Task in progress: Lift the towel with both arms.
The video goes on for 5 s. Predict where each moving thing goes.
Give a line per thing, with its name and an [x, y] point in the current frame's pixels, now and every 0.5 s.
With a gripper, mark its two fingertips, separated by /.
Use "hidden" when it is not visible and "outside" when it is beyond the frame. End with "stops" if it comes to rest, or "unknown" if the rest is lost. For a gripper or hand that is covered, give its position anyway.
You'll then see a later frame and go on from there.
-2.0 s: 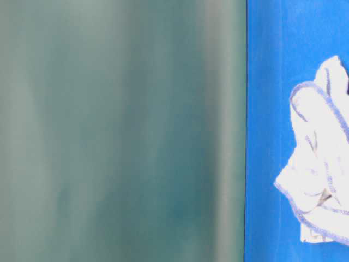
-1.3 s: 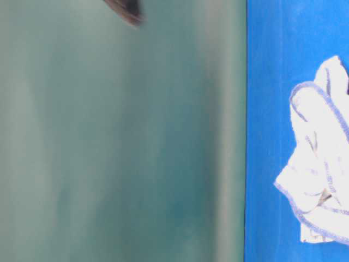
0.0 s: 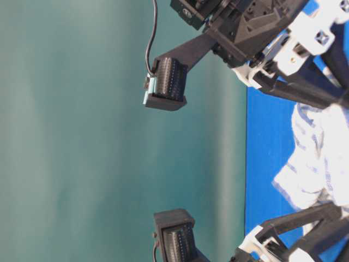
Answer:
white towel with blue stripes: [324, 160] [312, 157] [235, 161] [109, 159] [37, 156] [162, 141] [331, 123] [331, 123] [331, 124] [332, 131] [313, 133]
right gripper: [335, 104]/[348, 99] [317, 107]/[322, 104] [213, 103]/[219, 99] outside outside outside [66, 83]/[72, 74] [221, 84]/[226, 68] [345, 85]/[348, 64] [348, 84]/[348, 70] [348, 83]/[348, 77]
left gripper: [338, 206]/[348, 219] [320, 209]/[325, 211] [221, 215]/[227, 219] outside outside outside [63, 216]/[64, 228] [220, 198]/[222, 226] [346, 183]/[348, 221] [348, 183]/[348, 204] [325, 188]/[325, 194]

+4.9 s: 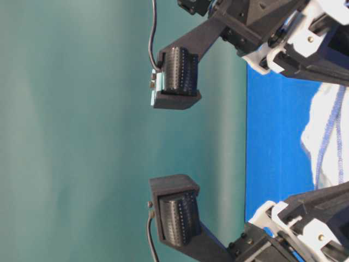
white towel with blue stripes: [332, 134] [229, 132] [126, 130] [44, 133] [43, 134] [269, 85] [326, 98] [326, 98] [326, 98] [325, 107] [325, 118]
right gripper: [348, 83]/[348, 77] outside outside outside outside outside [41, 98]/[48, 91] [188, 72]/[196, 60] [319, 74]/[321, 56] [348, 81]/[348, 66] [348, 89]/[348, 80]
left gripper: [348, 186]/[348, 192] [216, 198]/[216, 204] [83, 211]/[84, 216] outside outside outside [48, 210]/[56, 218] [192, 194]/[204, 215] [318, 190]/[322, 219] [345, 190]/[348, 212] [345, 192]/[348, 201]

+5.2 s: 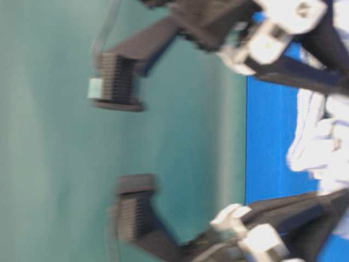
white towel with blue stripes: [324, 123] [218, 138] [141, 117] [122, 121] [141, 117] [254, 106] [320, 106] [320, 106] [321, 105] [322, 104] [308, 114]
right gripper: [348, 92]/[348, 86] [140, 115]/[146, 114] outside outside outside [12, 106]/[27, 98] [136, 82]/[153, 73] [247, 61]/[261, 51] [293, 53]/[301, 45] [340, 45]/[341, 38] [300, 50]/[303, 45]
left gripper: [345, 192]/[348, 196] [139, 221]/[145, 227] outside outside outside [35, 227]/[44, 231] [130, 200]/[144, 215] [226, 175]/[240, 193] [281, 163]/[290, 175] [336, 151]/[339, 156] [303, 156]/[308, 161]

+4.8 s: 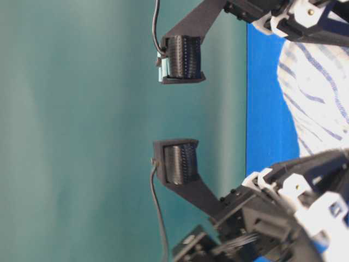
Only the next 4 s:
white towel with blue stripes: [322, 104] [281, 129] [121, 137] [114, 142] [106, 148] [241, 145] [321, 142] stops
right gripper: [348, 44]/[348, 37] [223, 59]/[229, 57] [63, 68]/[70, 65] outside outside outside [85, 76]/[91, 69] [145, 70]/[155, 61] [197, 64]/[210, 55]
left gripper: [345, 151]/[348, 156] [235, 165]/[242, 170] [53, 193]/[60, 201] outside outside outside [81, 206]/[89, 212] [136, 215]/[147, 230] [183, 222]/[197, 245]

